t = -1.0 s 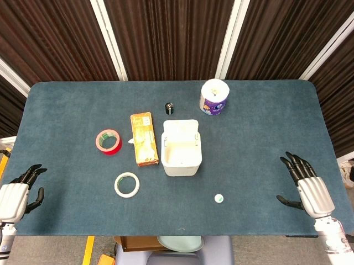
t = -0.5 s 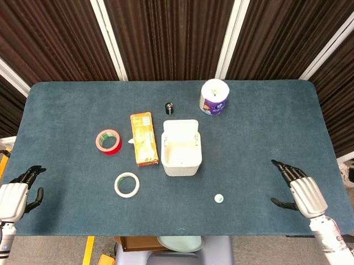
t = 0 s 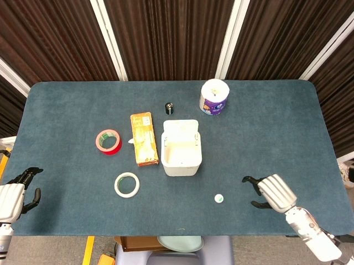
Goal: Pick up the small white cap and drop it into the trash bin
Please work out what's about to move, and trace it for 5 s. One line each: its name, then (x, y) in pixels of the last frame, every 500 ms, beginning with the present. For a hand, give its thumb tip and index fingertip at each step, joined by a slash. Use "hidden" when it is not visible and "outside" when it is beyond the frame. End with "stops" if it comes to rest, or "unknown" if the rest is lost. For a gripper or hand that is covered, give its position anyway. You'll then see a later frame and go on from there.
small white cap: (219, 198) (219, 198) (219, 198) (219, 198) (218, 198) (220, 197) (218, 187) (207, 168) (191, 155) (185, 148) hidden
right hand: (252, 203)/(243, 181) (235, 206)/(224, 188) (227, 206)/(217, 191) (222, 204)/(214, 192) (220, 203)/(213, 193) (223, 202)/(217, 191) (221, 192)/(217, 182) (209, 173)/(206, 162) (194, 159)/(190, 147) (204, 157)/(199, 140) (242, 166)/(240, 140)

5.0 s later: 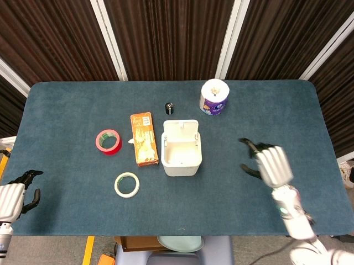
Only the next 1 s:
left hand: (38, 189)/(43, 172) (44, 189)/(49, 172) (45, 188)/(50, 172)
right hand: (242, 166)/(240, 140) (282, 176)/(288, 141) (280, 177)/(286, 141)

